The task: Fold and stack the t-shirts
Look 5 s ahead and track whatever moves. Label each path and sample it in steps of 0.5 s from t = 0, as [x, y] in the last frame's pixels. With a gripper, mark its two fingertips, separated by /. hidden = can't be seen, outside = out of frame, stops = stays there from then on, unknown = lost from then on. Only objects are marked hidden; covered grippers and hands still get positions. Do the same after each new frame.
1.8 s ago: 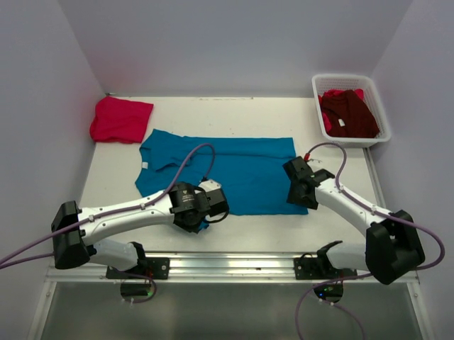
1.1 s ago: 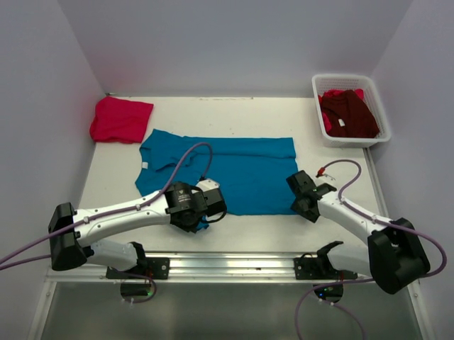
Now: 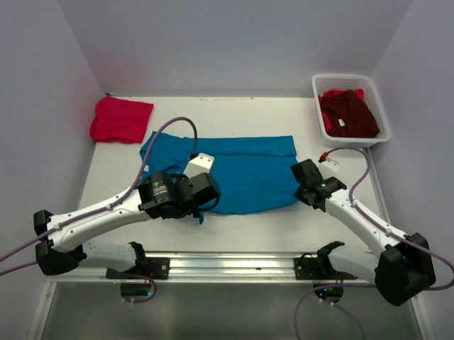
teal t-shirt: [219, 174] [218, 171] [217, 168] [217, 166] stops
robot's left gripper: [190, 200]/[190, 200] [161, 177]/[161, 177] [153, 158]/[153, 158] [145, 155]/[145, 155] [143, 153]/[143, 153] [140, 150]/[140, 150] [144, 150]/[144, 150] [132, 145]/[155, 142] [143, 151]/[168, 145] [176, 163]/[177, 162] [180, 176]/[180, 176]
robot's right gripper: [304, 196]/[304, 196] [302, 182]/[302, 182] [300, 173]/[300, 173] [304, 166]/[304, 166] [298, 156]/[298, 156] [294, 153]/[294, 153] [294, 151]/[294, 151] [285, 146]/[304, 151] [290, 128]/[312, 136] [291, 149]/[291, 149] [282, 158]/[282, 158]

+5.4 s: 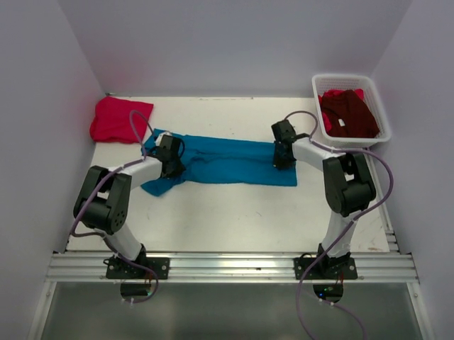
teal t-shirt: [216, 162] [223, 166] [227, 173] [231, 181] stops
robot's left gripper: [179, 173]/[179, 173] [177, 157]/[177, 157] [192, 143]/[192, 143] [210, 136]/[210, 136] [212, 136]/[214, 135] [185, 113]/[207, 109] [168, 153]/[190, 147] [168, 171]/[190, 165] [171, 175]/[193, 170] stops
robot's right gripper: [280, 169]/[280, 169] [276, 200]/[276, 200] [260, 222]/[260, 222] [232, 246]/[232, 246] [217, 247]/[217, 247] [209, 174]/[231, 168] [226, 146]/[232, 145] [222, 147]/[234, 144] [210, 138]/[222, 135] [215, 143]/[225, 141] [218, 144]/[224, 142]

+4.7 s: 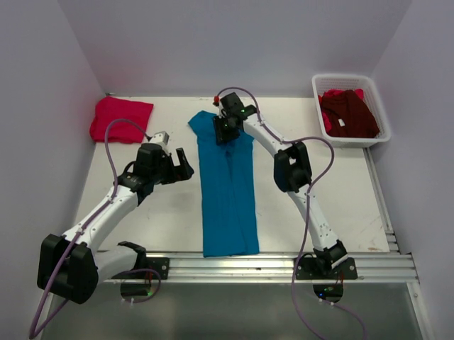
robot's left gripper: [172, 176]/[193, 171] [174, 175]/[194, 169] [175, 176]/[195, 171] [208, 149]/[208, 149] [217, 150]/[217, 150] [217, 144]/[219, 144] [210, 147]/[221, 141] [215, 142]/[223, 137] [222, 138]/[222, 138] [233, 132]/[233, 132] [242, 144]/[245, 143]
robot's right gripper: [217, 143]/[223, 141] [219, 144]/[226, 142] [222, 137]/[226, 135] [246, 142]/[246, 142] [264, 146]/[264, 146] [267, 150]/[267, 150] [268, 152]/[268, 152] [268, 151]/[268, 151] [269, 152]/[269, 152] stops

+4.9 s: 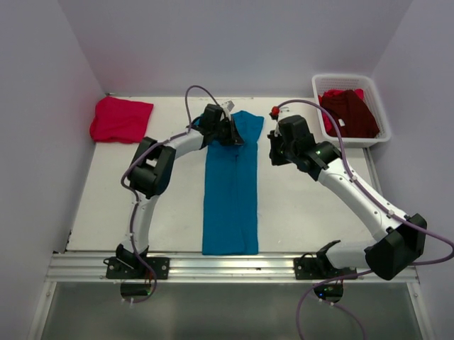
robot's left gripper: [244, 142]/[245, 142] [222, 135]/[240, 132] [206, 175]/[216, 173] [214, 192]/[217, 192] [210, 200]/[211, 200] [209, 202]/[209, 202] [209, 202]/[209, 202] [208, 203]/[208, 203] [208, 203]/[208, 203] [196, 217]/[204, 216] [200, 232]/[208, 231]
robot's right gripper: [271, 155]/[271, 155] [271, 155]/[271, 155] [260, 176]/[260, 176] [230, 153]/[230, 153] [220, 147]/[220, 147] [227, 144]/[227, 144] [230, 138]/[230, 138] [237, 148]/[237, 148] [246, 150]/[246, 150] [253, 193]/[262, 192] [252, 216]/[262, 217]

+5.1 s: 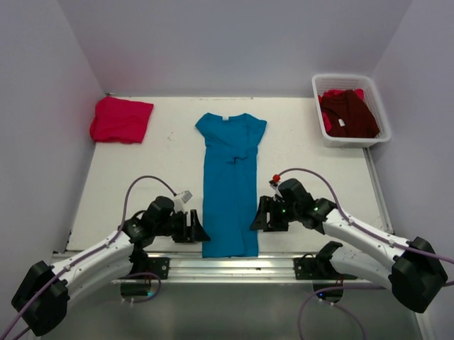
teal t-shirt: [231, 183] [231, 183] [231, 183] [231, 184] [231, 184] [231, 180] [231, 175] [231, 169] [231, 165] [231, 162] [231, 161]
robot's left gripper: [199, 240]/[210, 238] [201, 253]/[212, 252] [208, 253]/[218, 251] [210, 255]/[211, 255] [210, 256]/[210, 256] [217, 238]/[217, 238] [205, 228]/[205, 228] [206, 212]/[206, 212] [208, 196]/[208, 196] [213, 186]/[213, 186] [204, 146]/[226, 146]
robot's right gripper: [250, 228]/[262, 230] [252, 244]/[262, 247] [257, 250]/[265, 253] [248, 251]/[254, 253] [255, 253]/[255, 253] [248, 240]/[248, 240] [249, 229]/[250, 229] [248, 214]/[248, 215] [250, 195]/[251, 195] [249, 187]/[249, 187] [240, 147]/[259, 149]

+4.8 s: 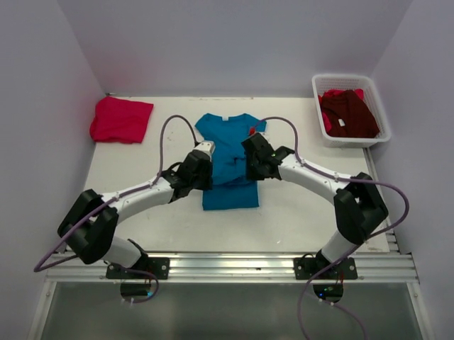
teal t-shirt: [231, 161] [231, 160] [231, 160] [231, 160] [231, 161] [230, 162] [228, 168] [227, 174] [226, 180] [226, 177] [226, 164]
robot's left gripper: [212, 181]/[212, 181] [194, 115]/[217, 112] [189, 175]/[210, 174] [194, 203]/[213, 204] [205, 202]/[220, 202] [212, 207]/[214, 207] [209, 211]/[209, 211] [202, 221]/[202, 221] [200, 210]/[200, 210] [199, 189]/[199, 189] [204, 166]/[204, 166]
robot's right gripper: [250, 177]/[250, 177] [246, 143]/[268, 145] [251, 170]/[264, 171] [248, 196]/[261, 197] [248, 201]/[260, 202] [253, 203]/[254, 203] [256, 205]/[256, 205] [254, 221]/[254, 221] [254, 211]/[254, 211] [253, 189]/[253, 189] [251, 167]/[251, 167]

